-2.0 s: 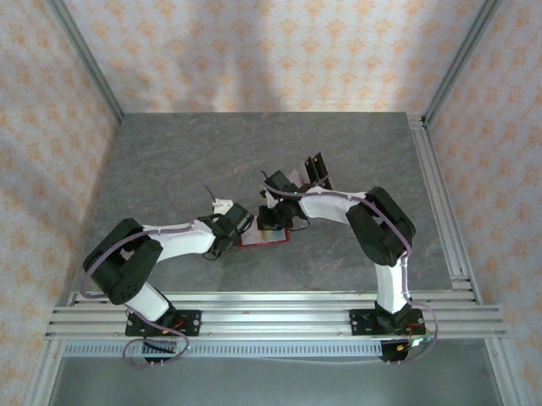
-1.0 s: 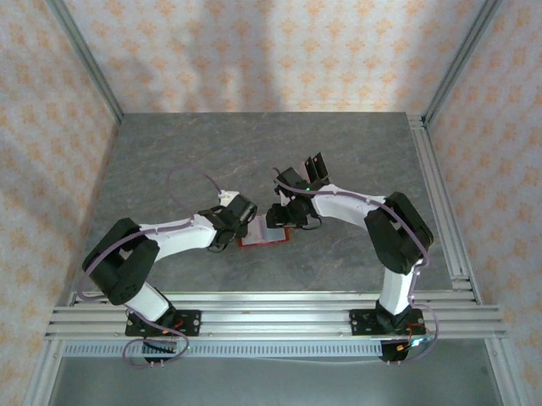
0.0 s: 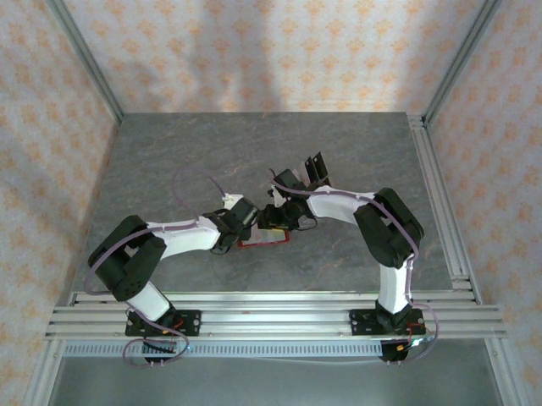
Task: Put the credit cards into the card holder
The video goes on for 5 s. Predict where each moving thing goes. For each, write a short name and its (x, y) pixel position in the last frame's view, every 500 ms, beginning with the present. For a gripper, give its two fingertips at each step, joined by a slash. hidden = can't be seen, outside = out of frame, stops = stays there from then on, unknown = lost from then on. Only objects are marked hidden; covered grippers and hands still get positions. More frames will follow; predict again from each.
robot's left gripper: (226, 224)/(243, 225) (219, 220)/(237, 220) (225, 241)/(244, 244) (240, 244)/(259, 249) (246, 241)/(265, 246) (241, 236)/(260, 239) (240, 235)/(259, 238) (239, 233)/(258, 236) (224, 230)/(245, 230) (201, 231)/(223, 228) (218, 210)/(241, 210)
robot's right gripper: (261, 228)/(272, 229) (259, 227)/(270, 229) (259, 227)/(269, 229) (257, 227)/(268, 228) (256, 227)/(267, 229) (257, 227)/(267, 229) (262, 212)/(273, 214) (261, 212)/(272, 215) (242, 211)/(253, 214) (237, 213)/(247, 217) (265, 183)/(276, 186)

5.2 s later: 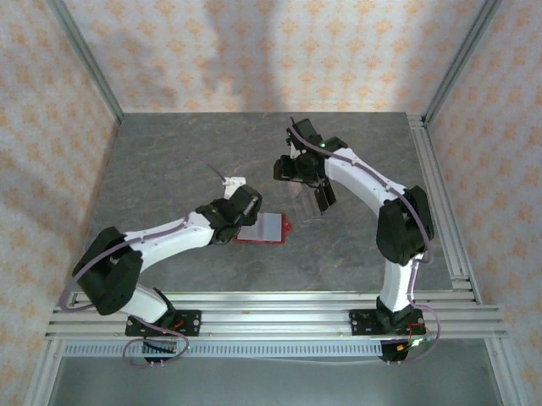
robot's right gripper: (278, 176)/(291, 178) (290, 179)/(300, 177) (292, 178)/(302, 174) (292, 179)/(301, 175) (292, 181)/(299, 179) (291, 182)/(298, 179) (289, 178)/(294, 177) stops

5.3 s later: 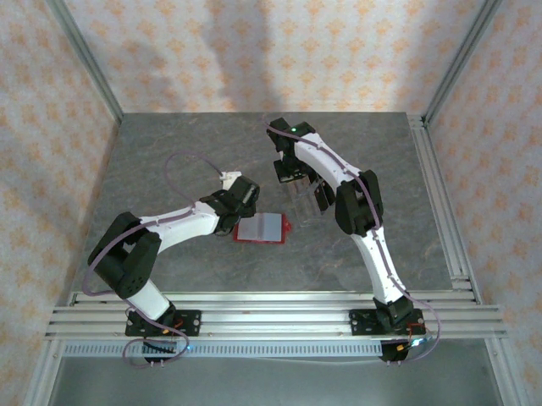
red card holder: (260, 228) (260, 228) (260, 228) (260, 228) (260, 228) (260, 228) (260, 228) (263, 228) (270, 233) stops
pale pink credit card: (292, 176) (289, 173) (288, 174) (290, 193) (291, 209) (286, 213) (283, 215) (288, 217) (291, 217) (290, 217) (283, 221)
robot's left gripper: (225, 202)/(246, 200) (221, 202)/(243, 201) (216, 206)/(238, 206) (212, 216)/(234, 214) (223, 220)/(245, 219) (222, 219)/(245, 218) (229, 220)/(251, 221) (234, 226)/(256, 226) (237, 231)/(259, 232) (238, 224)/(260, 226) (232, 233)/(254, 235)
robot's right gripper: (292, 180)/(292, 180) (291, 173)/(291, 173) (286, 173)/(286, 173) (293, 188)/(293, 188) (296, 207)/(296, 207) (288, 213)/(288, 213) (287, 214)/(287, 214) (291, 216)/(291, 216) (295, 215)/(295, 215) (294, 215)/(294, 215) (287, 222)/(287, 222)

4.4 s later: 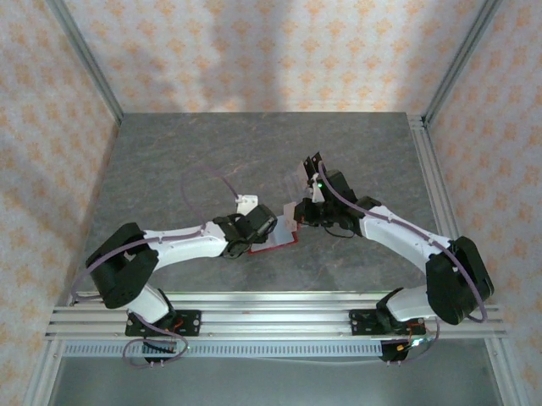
red card holder: (271, 233) (270, 234) (266, 234) (265, 234) (264, 234) (262, 234) stops
pale pink credit card: (290, 217) (283, 220) (275, 224) (271, 228) (269, 230) (268, 231) (268, 230) (268, 231) (265, 233) (271, 225) (270, 223)
robot's left gripper: (237, 223)/(260, 224) (233, 233)/(254, 235) (228, 233)/(250, 235) (225, 234)/(246, 237) (225, 234)/(246, 237) (223, 234)/(245, 236) (220, 235)/(242, 237) (206, 239)/(229, 238) (206, 238)/(228, 237) (207, 232)/(228, 232) (219, 229)/(241, 229)
robot's right gripper: (295, 215)/(295, 215) (288, 221)/(288, 221) (279, 222)/(279, 222) (275, 227)/(275, 227) (273, 229)/(273, 229) (272, 229)/(272, 229) (274, 228)/(274, 228) (275, 228)/(275, 228) (272, 229)/(272, 229) (275, 224)/(275, 224) (275, 220)/(275, 220)

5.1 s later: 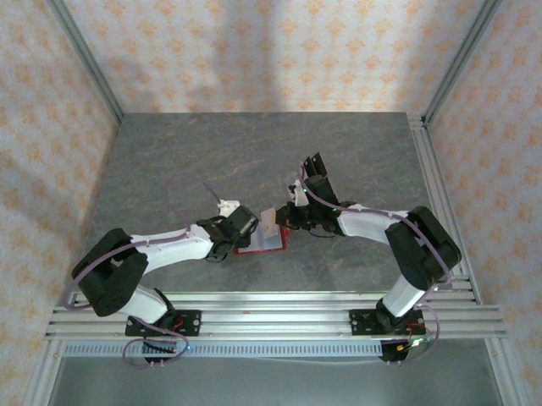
pale pink credit card: (269, 223) (267, 226) (265, 228) (263, 231) (262, 232) (261, 232) stops
robot's left gripper: (221, 231)/(242, 231) (218, 235)/(239, 235) (217, 235)/(238, 235) (217, 235)/(238, 235) (217, 235)/(238, 235) (216, 234)/(237, 234) (209, 237)/(231, 237) stops
robot's right gripper: (274, 220)/(274, 220) (271, 223)/(271, 223) (269, 228)/(269, 228) (268, 228)/(268, 228) (267, 229)/(267, 229) (267, 230)/(267, 230) stops

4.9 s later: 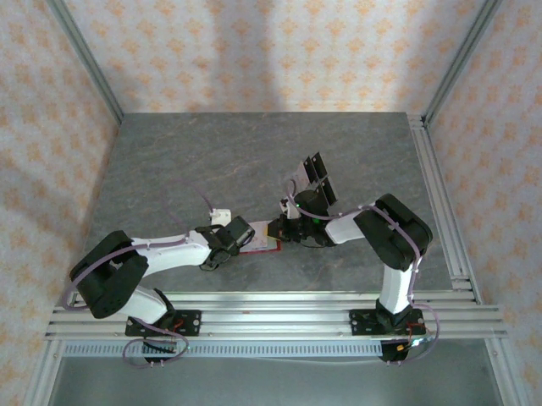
robot's left gripper: (208, 239)/(230, 239) (208, 239)/(229, 239) (208, 239)/(229, 239) (208, 239)/(229, 239) (208, 239)/(229, 239) (208, 239)/(229, 239) (207, 239)/(229, 239) (199, 235)/(221, 233) (196, 237)/(218, 235) stops

